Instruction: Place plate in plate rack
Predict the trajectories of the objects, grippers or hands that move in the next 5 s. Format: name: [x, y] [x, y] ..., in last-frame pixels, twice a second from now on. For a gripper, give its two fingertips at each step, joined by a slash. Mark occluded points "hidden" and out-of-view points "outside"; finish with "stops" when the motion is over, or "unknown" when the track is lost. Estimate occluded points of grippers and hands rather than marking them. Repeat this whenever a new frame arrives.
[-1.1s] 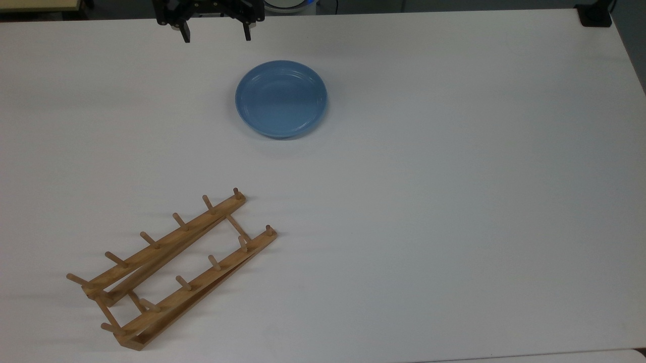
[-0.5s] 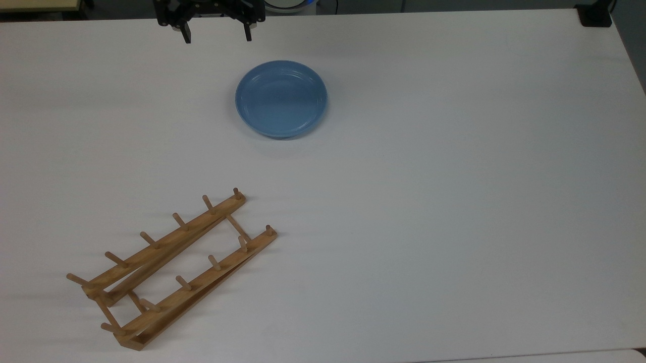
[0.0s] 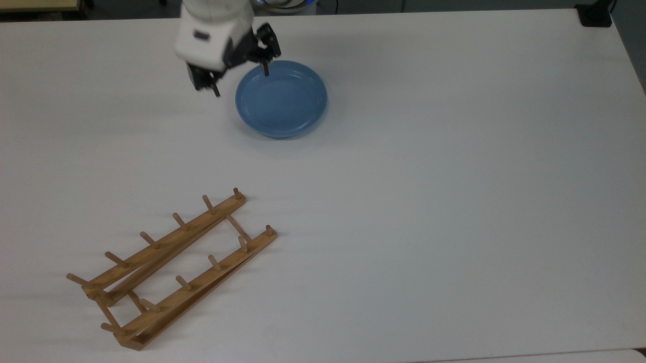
blue plate: [282, 99] [283, 99] [291, 108] [292, 123] [254, 144] [194, 179] [173, 202] [177, 216] [194, 215] [199, 220] [199, 220]
gripper: [218, 93]/[263, 74] [257, 141]/[279, 125] [267, 136]/[269, 135] [249, 134]/[252, 133] [200, 125]/[203, 125] [128, 137]/[132, 139] [121, 163]/[124, 164] [123, 176]/[126, 178] [138, 181]/[157, 189] [129, 167]/[181, 194] [183, 156]/[238, 181]

